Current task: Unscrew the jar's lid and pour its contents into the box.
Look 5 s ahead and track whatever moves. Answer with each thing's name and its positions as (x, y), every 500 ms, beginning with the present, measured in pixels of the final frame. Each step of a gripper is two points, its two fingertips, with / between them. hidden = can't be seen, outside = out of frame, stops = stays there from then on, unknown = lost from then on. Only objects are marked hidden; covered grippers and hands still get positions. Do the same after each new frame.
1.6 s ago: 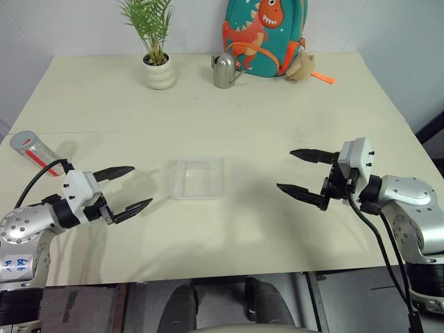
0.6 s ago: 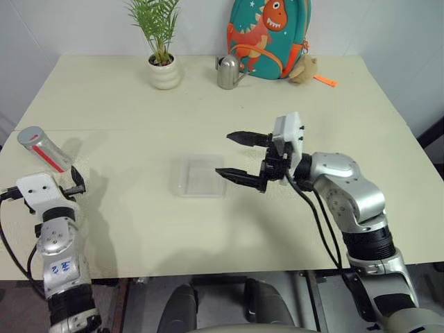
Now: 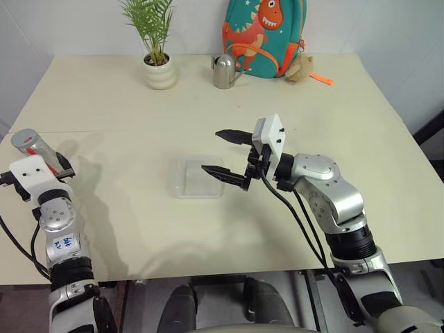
silver jar with red stripe: (42, 153) (42, 153) (41, 152) (65, 148) (120, 153) (175, 158) (198, 159) (203, 161) (207, 162) (201, 153) (200, 150)
gray lid with red arrow: (25, 139) (26, 139) (28, 138) (55, 132) (113, 135) (170, 138) (195, 139) (201, 140) (206, 142) (198, 132) (196, 129)
left gripper: (21, 165)/(56, 151) (23, 160)/(53, 148) (25, 155)/(50, 144) (54, 147)/(75, 140) (115, 147)/(131, 151) (177, 146)/(188, 162) (203, 147)/(212, 167) (209, 149)/(217, 171) (216, 151)/(223, 174) (208, 142)/(217, 164) (205, 139)/(215, 160)
right gripper: (215, 133)/(201, 166) (218, 132)/(203, 164) (221, 131)/(205, 162) (219, 131)/(202, 162) (205, 124)/(189, 157) (191, 117)/(176, 152) (184, 120)/(176, 147) (186, 123)/(184, 152) (187, 126)/(193, 157) (186, 112)/(187, 152) (183, 107)/(177, 146)

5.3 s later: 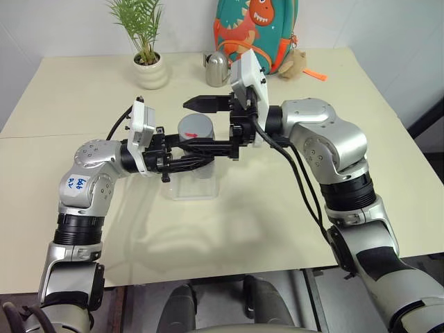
silver jar with red stripe: (199, 149) (197, 155) (199, 156) (201, 156) (198, 158) stops
gray lid with red arrow: (196, 128) (194, 135) (196, 137) (199, 137) (196, 139) (195, 140) (196, 140) (196, 139) (196, 139) (196, 139) (223, 138)
left gripper: (204, 138)/(214, 159) (204, 143)/(212, 164) (205, 145)/(213, 166) (207, 144)/(216, 165) (205, 147)/(213, 167) stops
right gripper: (182, 105)/(176, 144) (240, 97)/(232, 131) (183, 115)/(180, 157) (182, 114)/(176, 150) (243, 99)/(234, 131) (197, 115)/(190, 153) (182, 118)/(174, 156) (187, 115)/(179, 152) (192, 116)/(187, 152) (198, 116)/(194, 153) (219, 121)/(213, 151)

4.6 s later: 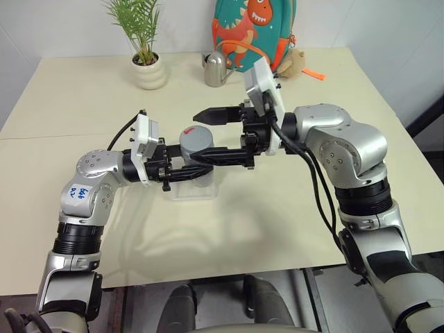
silver jar with red stripe: (199, 158) (196, 157) (192, 155) (189, 151) (188, 147) (177, 139) (164, 119) (173, 109) (186, 116) (190, 116) (191, 113)
gray lid with red arrow: (196, 139) (229, 138) (262, 137) (277, 160) (279, 170) (276, 176) stops
left gripper: (205, 147)/(214, 168) (202, 146)/(211, 166) (200, 145)/(208, 165) (197, 140)/(205, 160) (196, 137)/(204, 155) (184, 130)/(192, 148) (168, 115)/(175, 119) (176, 111)/(184, 98) (193, 119)/(200, 113) (199, 119)/(205, 116) (202, 117)/(207, 116)
right gripper: (192, 119)/(189, 155) (225, 121)/(219, 150) (259, 124)/(248, 144) (276, 150)/(264, 164) (285, 153)/(270, 165) (278, 144)/(264, 168) (259, 140)/(251, 174) (259, 140)/(248, 172) (256, 139)/(244, 170) stops

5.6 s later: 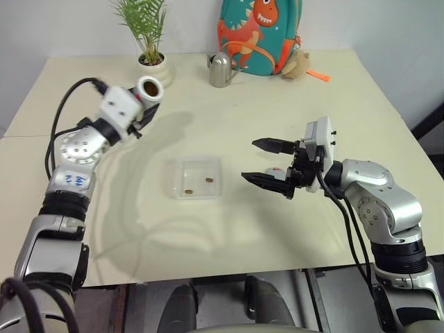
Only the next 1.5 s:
silver jar with red stripe: (145, 98) (109, 124) (74, 142) (53, 153)
left gripper: (135, 89)/(160, 103) (97, 121)/(128, 124) (62, 142)/(99, 139) (39, 160)/(80, 153)
right gripper: (252, 142)/(241, 174) (250, 148)/(241, 179) (248, 153)/(240, 185) (246, 158)/(240, 190)

